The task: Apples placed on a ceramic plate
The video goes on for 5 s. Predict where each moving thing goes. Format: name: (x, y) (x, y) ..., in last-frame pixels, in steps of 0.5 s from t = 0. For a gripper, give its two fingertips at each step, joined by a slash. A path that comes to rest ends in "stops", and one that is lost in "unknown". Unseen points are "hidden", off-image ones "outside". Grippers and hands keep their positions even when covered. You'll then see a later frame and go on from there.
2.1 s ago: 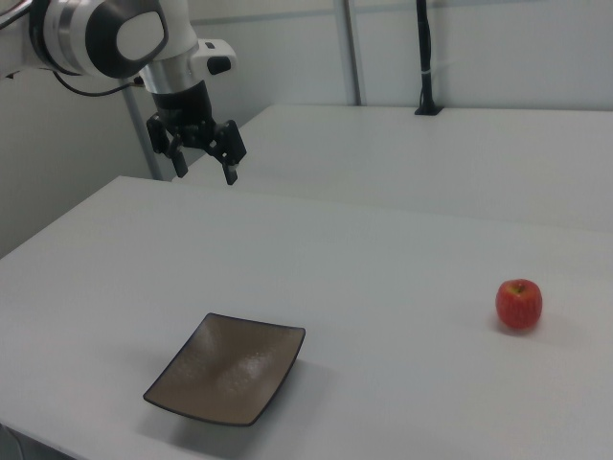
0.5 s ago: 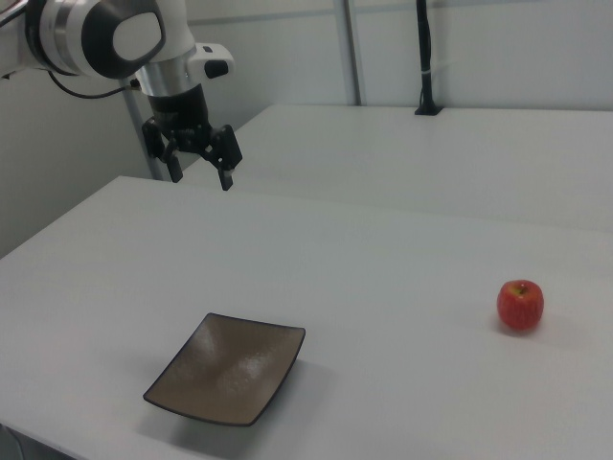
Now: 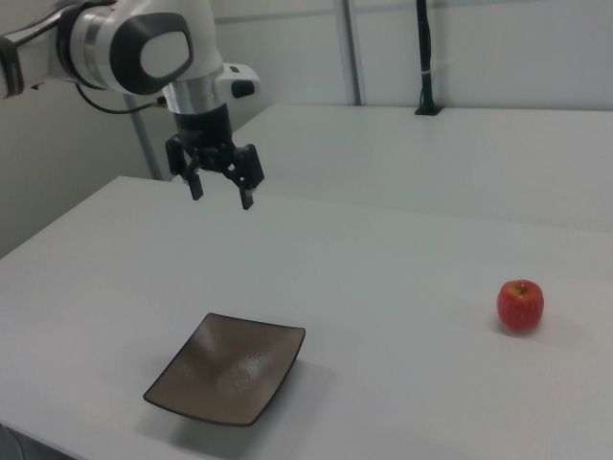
red apple: (520, 306) (520, 306) (520, 306) (520, 306) (520, 306) (520, 306) (519, 305) (518, 302) (509, 295) (439, 268) (370, 240)
gripper: (247, 207)/(201, 199) (302, 236)/(254, 227) (375, 264)/(326, 257) (463, 266)/(413, 260) (519, 263)/(469, 260) (550, 279)/(503, 266) (544, 298)/(500, 281) (542, 304)/(502, 289) (542, 298)/(510, 288) (508, 239)/(476, 232) (418, 215)/(387, 209)

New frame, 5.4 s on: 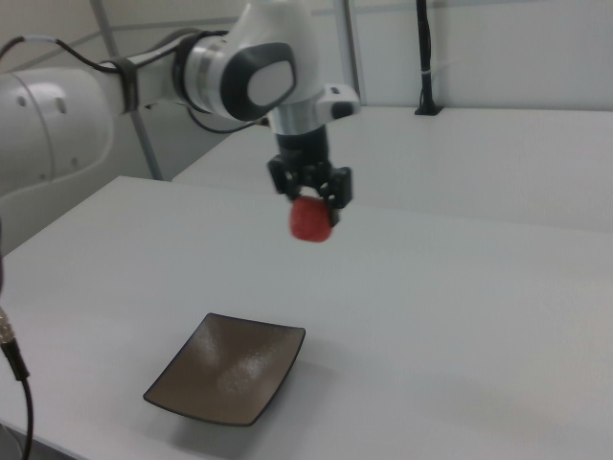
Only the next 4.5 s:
red apple: (311, 218) (277, 255) (243, 292) (210, 328) (220, 345) (223, 357) (223, 366) (222, 372) stops
gripper: (334, 225)/(302, 217) (255, 264)/(223, 255) (227, 310)/(195, 301) (235, 332)/(204, 324) (246, 350)/(215, 344) (251, 355)/(219, 349) (259, 352)/(218, 343) (255, 300)/(210, 292) (223, 218)/(178, 208) (214, 190)/(174, 176)

